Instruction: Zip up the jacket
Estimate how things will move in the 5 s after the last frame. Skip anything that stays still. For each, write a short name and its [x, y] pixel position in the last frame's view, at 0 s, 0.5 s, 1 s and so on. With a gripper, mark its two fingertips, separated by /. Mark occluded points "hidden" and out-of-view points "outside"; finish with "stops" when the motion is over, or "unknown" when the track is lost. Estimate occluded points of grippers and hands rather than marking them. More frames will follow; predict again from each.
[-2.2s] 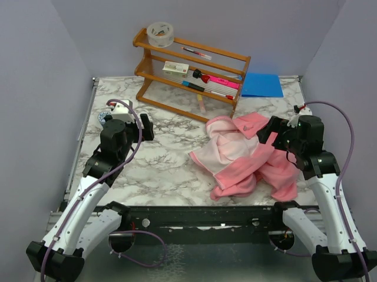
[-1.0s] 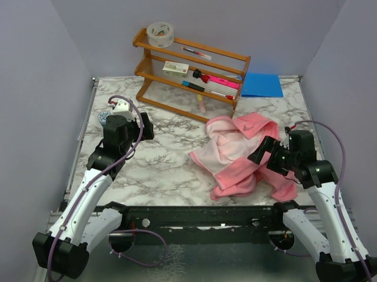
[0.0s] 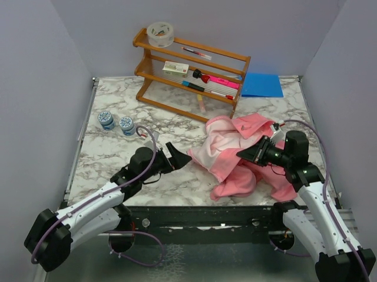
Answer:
pink jacket: [246, 156] [246, 156] [248, 156] [240, 155] [229, 153] [214, 154] [202, 154] [201, 156] stops
robot's left gripper: [178, 161]/[191, 157] [193, 165]/[205, 159] [202, 160]/[210, 155] [198, 138]/[198, 138] [163, 93]/[163, 93] [154, 74]/[154, 74] [166, 167]/[166, 167] [156, 159]/[171, 153] [156, 159]/[171, 152] [155, 160]/[170, 153] [153, 164]/[168, 156]
robot's right gripper: [238, 154]/[238, 155] [238, 156]/[238, 156] [238, 158]/[238, 158] [240, 153]/[240, 153] [198, 124]/[198, 124] [195, 106]/[195, 106] [211, 188]/[218, 187] [219, 156]/[239, 155] [225, 134]/[244, 130] [219, 140]/[233, 129] [232, 126]/[233, 126]

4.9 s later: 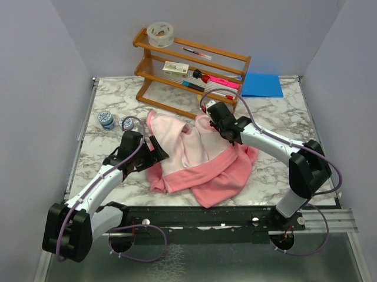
pink jacket: [200, 157] [198, 159] [196, 161] [196, 162] [195, 162] [195, 162] [196, 162] [197, 162] [200, 165] stops
robot's left gripper: [153, 163]/[168, 155] [153, 163]/[168, 155] [152, 163]/[166, 155] [152, 163]/[166, 155] [154, 161]/[168, 154] [154, 161]/[168, 154] [156, 162]/[170, 154] [163, 159]/[168, 156] [183, 142]/[183, 142] [214, 160]/[221, 160] [196, 144]/[212, 143]
robot's right gripper: [229, 129]/[233, 126] [218, 132]/[218, 132] [215, 183]/[215, 183] [209, 182]/[222, 172] [203, 160]/[220, 157] [203, 165]/[214, 163] [211, 161]/[211, 161] [217, 175]/[217, 175] [220, 177]/[220, 177] [223, 175]/[223, 175] [221, 174]/[235, 173]

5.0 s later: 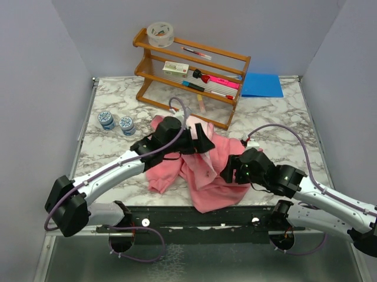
pink jacket: [200, 164] [200, 163] [200, 162] [201, 159] [202, 157] [204, 154] [205, 152] [206, 149] stops
robot's left gripper: [199, 146]/[214, 145] [169, 131]/[185, 128] [161, 132]/[177, 128] [154, 134]/[171, 130] [137, 116]/[157, 112] [126, 111]/[148, 107] [125, 110]/[148, 106] [170, 105]/[185, 112] [213, 117]/[218, 135] [225, 132]/[228, 151] [228, 138]/[228, 138]
robot's right gripper: [222, 174]/[235, 173] [206, 162]/[224, 160] [200, 169]/[220, 165] [213, 162]/[213, 161] [218, 78]/[218, 78] [193, 65]/[193, 65] [227, 112]/[227, 112] [241, 126]/[241, 125] [232, 123]/[232, 122] [226, 120]/[226, 120] [225, 121]/[225, 120]

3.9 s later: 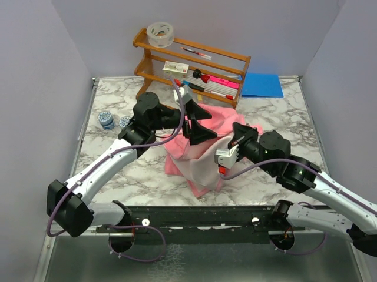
pink jacket: [207, 147] [208, 148] [209, 149] [210, 150] [210, 151] [211, 152] [212, 153] [212, 154] [213, 155] stops
robot's left gripper: [211, 114]/[216, 132] [224, 131]/[227, 150] [228, 137]/[228, 138] [219, 122]/[219, 123] [203, 101]/[203, 101] [206, 114]/[206, 115] [208, 120]/[208, 121] [207, 117]/[211, 127] [202, 113]/[211, 128] [212, 109]/[219, 123] [231, 151]/[233, 164]
robot's right gripper: [233, 124]/[233, 124] [226, 120]/[226, 120] [225, 121]/[225, 121] [233, 125]/[245, 108] [229, 128]/[247, 117] [200, 140]/[213, 127] [195, 139]/[209, 126] [208, 135]/[208, 135] [229, 152]/[229, 152] [221, 167]/[221, 167] [229, 169]/[229, 169]

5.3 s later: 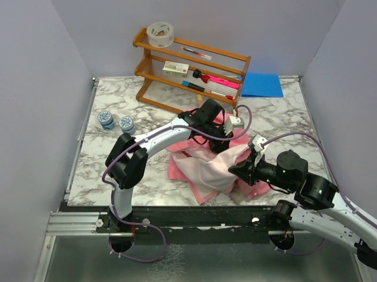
pink jacket: [215, 157] [214, 156] [212, 154] [211, 153] [209, 151] [208, 150] [207, 148] [205, 147] [204, 145] [203, 144] [201, 142]
robot's left gripper: [229, 154]/[229, 154] [207, 90]/[207, 90] [201, 92]/[212, 101] [221, 134]/[229, 147] [223, 145]/[223, 145] [199, 101]/[199, 101] [162, 66]/[162, 66] [131, 51]/[131, 51] [175, 126]/[175, 126] [181, 121]/[181, 121] [184, 118]/[193, 116]
robot's right gripper: [230, 167]/[230, 167] [243, 147]/[243, 147] [239, 149]/[239, 149] [238, 153]/[238, 153] [240, 154]/[240, 154] [244, 149]/[244, 149] [245, 118]/[245, 118] [263, 80]/[263, 80] [209, 127]/[209, 127] [205, 112]/[205, 112] [200, 113]/[209, 110]

